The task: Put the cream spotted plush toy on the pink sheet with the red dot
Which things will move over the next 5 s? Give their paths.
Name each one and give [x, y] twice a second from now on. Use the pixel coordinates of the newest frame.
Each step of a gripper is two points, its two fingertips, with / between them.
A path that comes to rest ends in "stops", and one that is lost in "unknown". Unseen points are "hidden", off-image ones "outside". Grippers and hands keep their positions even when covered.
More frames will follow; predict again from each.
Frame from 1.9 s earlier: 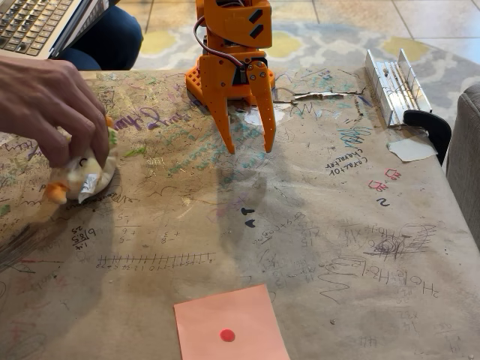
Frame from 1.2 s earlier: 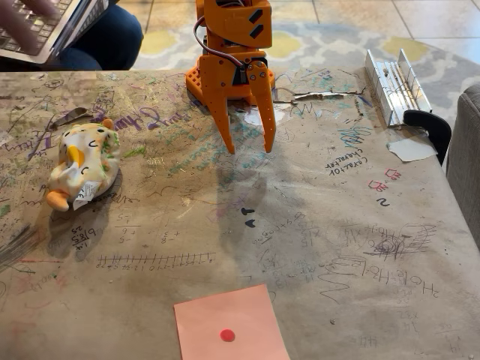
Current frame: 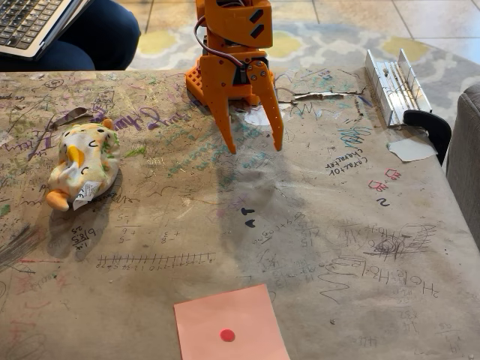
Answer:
cream spotted plush toy: [84, 164] [84, 164] [84, 164] [84, 164] [84, 164] [84, 164] [84, 164] [83, 165] [69, 162] [86, 125] [189, 32]
gripper: [235, 159]/[263, 158] [175, 93]/[194, 72] [150, 85]/[117, 88] [122, 91]/[150, 139] [13, 85]/[84, 118] [42, 139]/[111, 166] [29, 168]/[90, 191] [21, 174]/[77, 197] [38, 181]/[62, 192] [65, 150]/[65, 151] [175, 23]/[175, 22]

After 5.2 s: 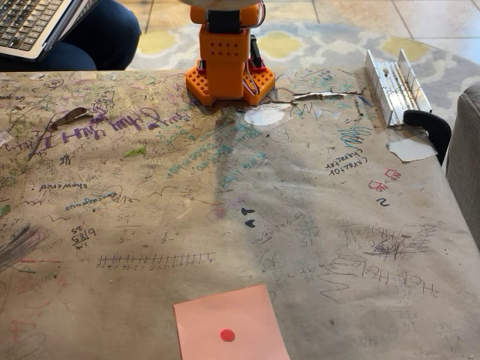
cream spotted plush toy: [223, 1] [218, 13] [213, 26] [193, 188] [187, 234] [186, 236] [184, 238] [175, 233] [178, 211] [217, 165] hidden
gripper: outside outside [209, 13]/[215, 3] [176, 127]/[207, 147] [183, 148]/[208, 172] [183, 189]/[205, 229] [160, 219]/[190, 258] [151, 225]/[177, 260] [147, 226]/[149, 228] [221, 136]/[222, 136] outside

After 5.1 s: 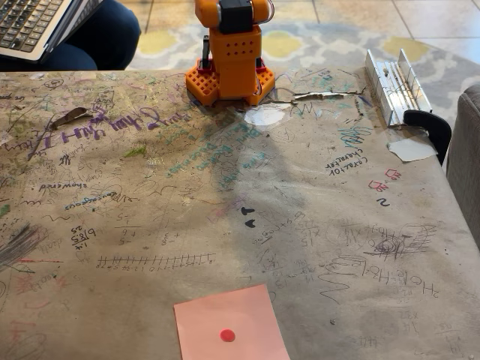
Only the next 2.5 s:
gripper: outside outside outside [210, 101]/[251, 79] [242, 145]/[258, 141] [241, 146]/[250, 144]

